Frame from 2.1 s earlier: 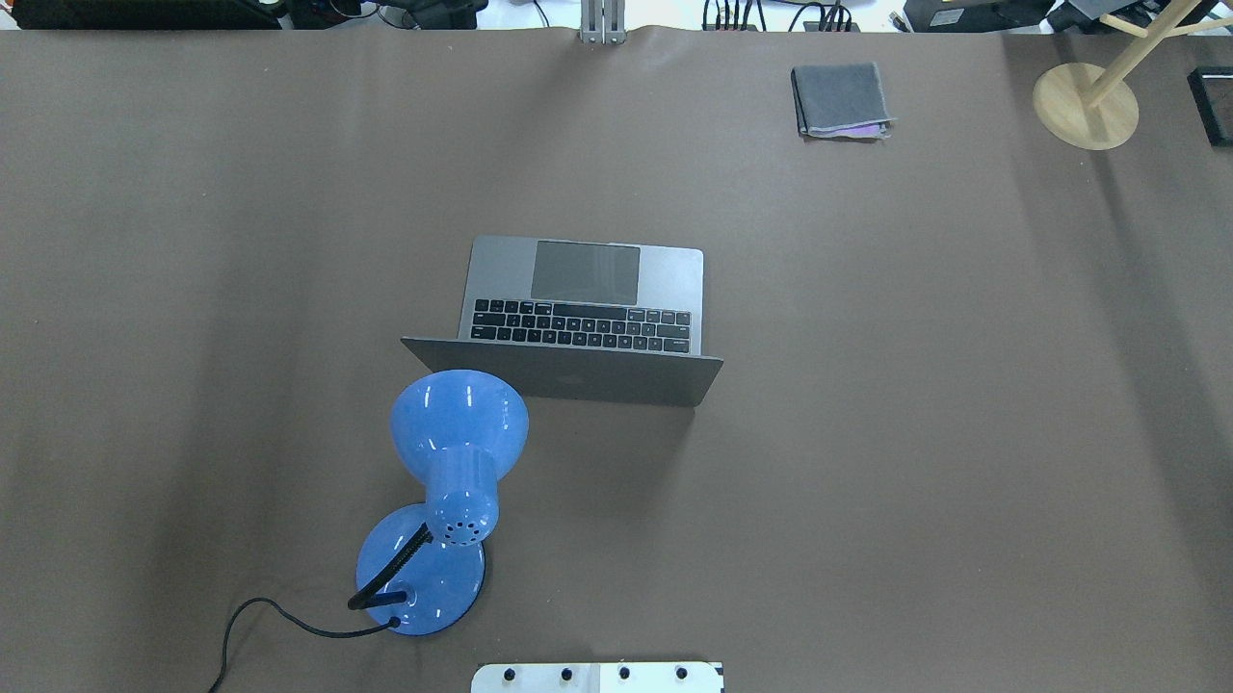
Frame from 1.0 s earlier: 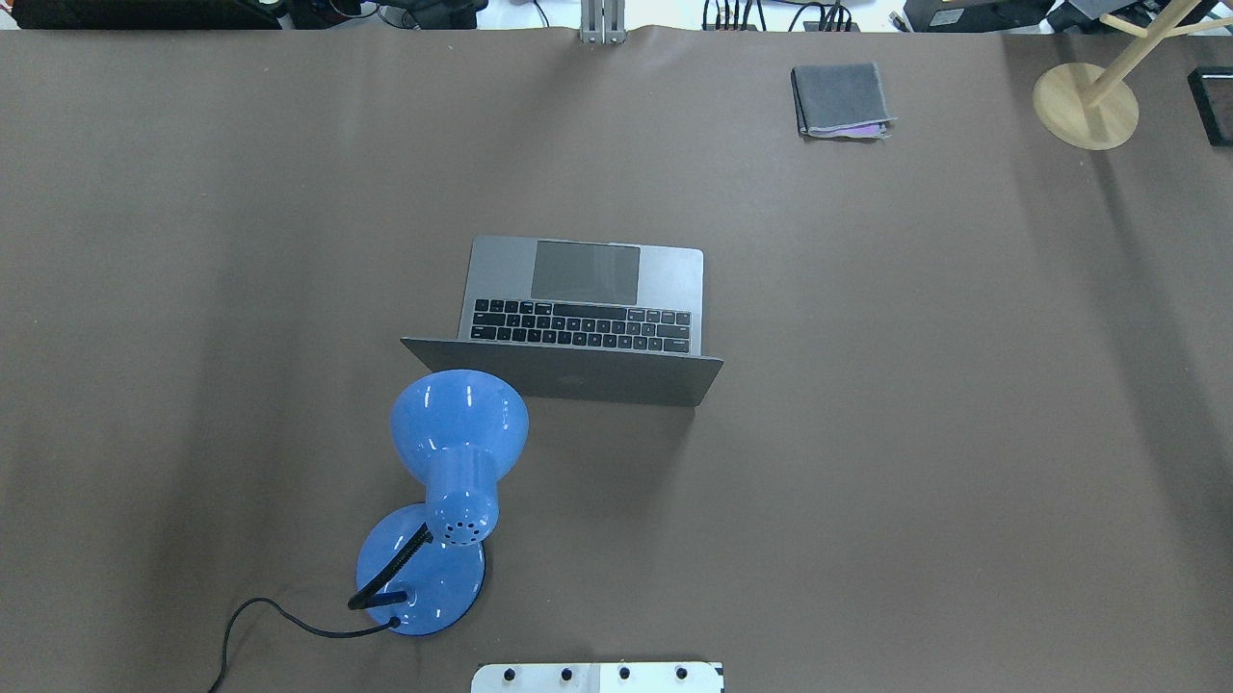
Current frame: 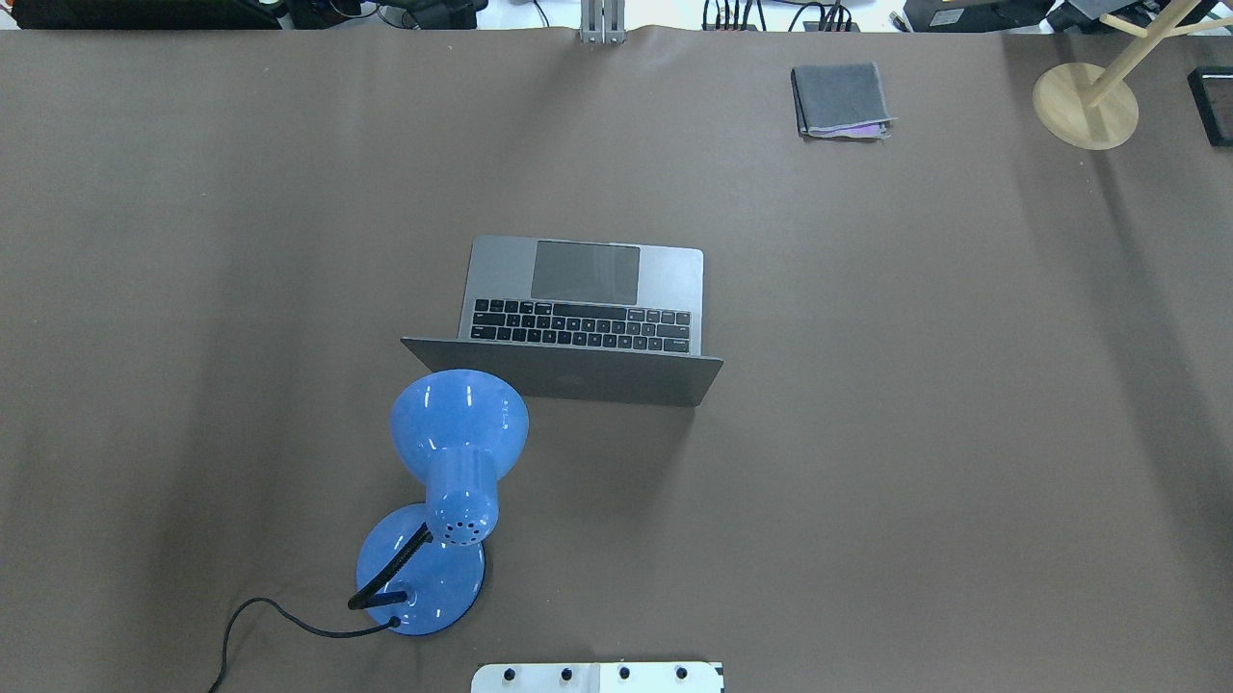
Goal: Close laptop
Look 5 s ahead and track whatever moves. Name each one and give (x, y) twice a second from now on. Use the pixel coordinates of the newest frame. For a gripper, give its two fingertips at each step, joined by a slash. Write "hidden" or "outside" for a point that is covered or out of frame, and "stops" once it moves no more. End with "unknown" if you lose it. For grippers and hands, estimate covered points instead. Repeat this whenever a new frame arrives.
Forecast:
robot's left gripper: outside outside outside outside (146, 207)/(155, 204) (299, 273)/(299, 273) (345, 316)/(345, 316) (374, 363)/(374, 363) (396, 392)/(396, 392) (415, 403)/(415, 403) (437, 403)/(437, 403)
robot's right gripper: outside outside outside (1218, 219)/outside (1068, 246)/(1095, 255) (970, 313)/(970, 313) (873, 390)/(873, 390) (837, 432)/(837, 432) (797, 444)/(797, 444) (740, 421)/(740, 421) (711, 404)/(711, 404)

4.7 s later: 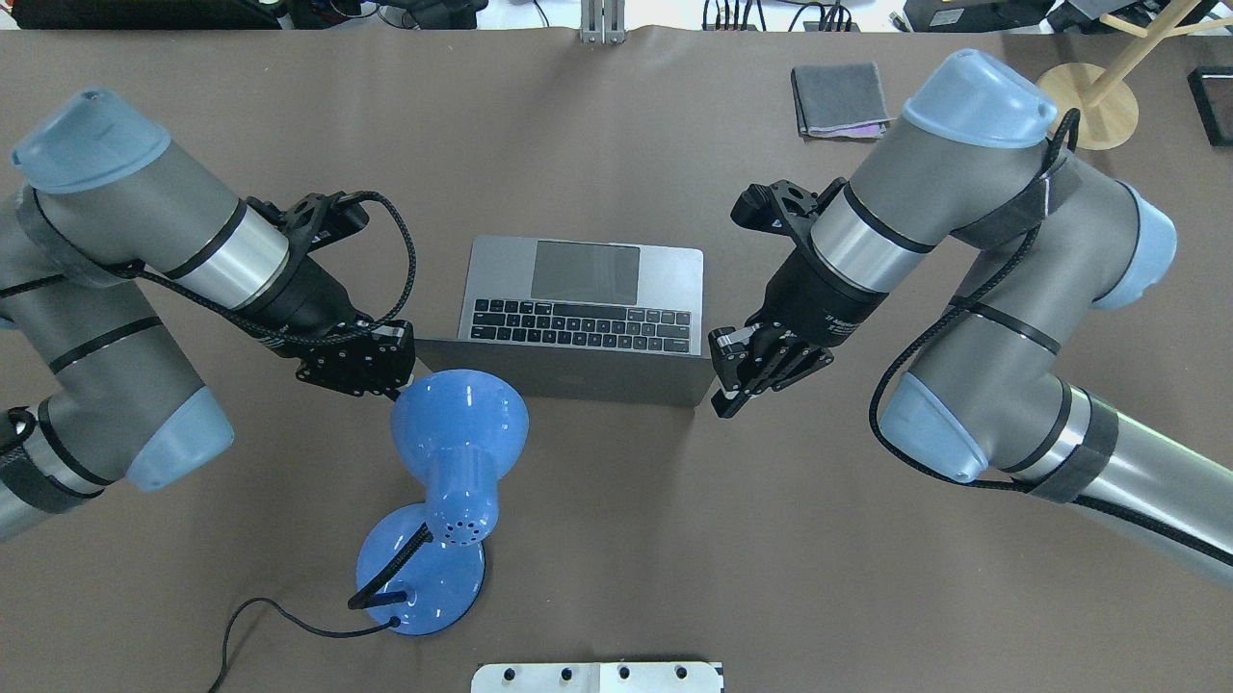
robot's left gripper: (422, 405)/(422, 405) (444, 404)/(444, 404) (456, 394)/(456, 394) (477, 370)/(477, 370) (487, 317)/(487, 317) (486, 285)/(486, 285) (507, 255)/(507, 255) (509, 242)/(509, 242) (506, 246)/(506, 246) (516, 256)/(516, 256) (510, 208)/(510, 208)
robot's right gripper: (720, 411)/(720, 411) (707, 396)/(707, 396) (703, 375)/(703, 375) (695, 345)/(695, 345) (696, 313)/(696, 313) (672, 282)/(672, 282) (662, 253)/(662, 253) (661, 245)/(661, 245) (653, 257)/(653, 257) (650, 267)/(650, 267) (655, 209)/(655, 209)

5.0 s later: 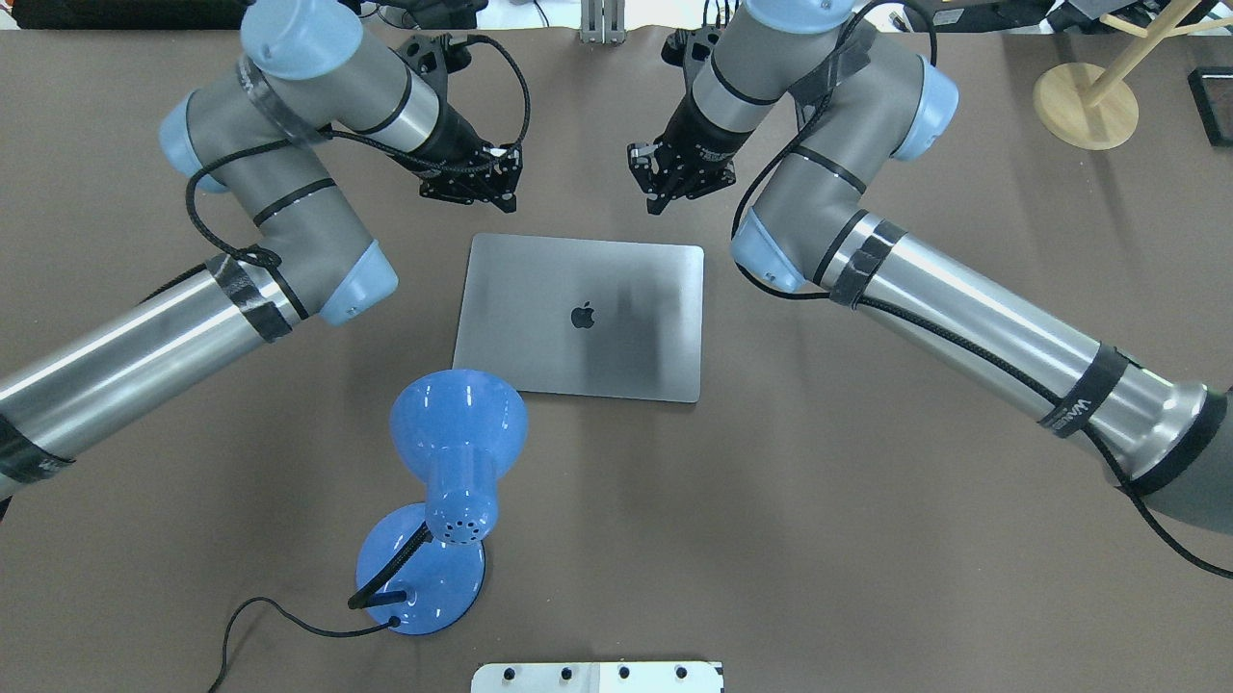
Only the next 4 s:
robot's left gripper: (509, 207)/(509, 207) (321, 129)/(343, 120) outside/(73, 76) outside outside outside outside outside outside
robot's right gripper: (656, 207)/(656, 207) (774, 138)/(798, 148) (981, 106)/(1040, 129) (1187, 164)/outside outside outside outside stops

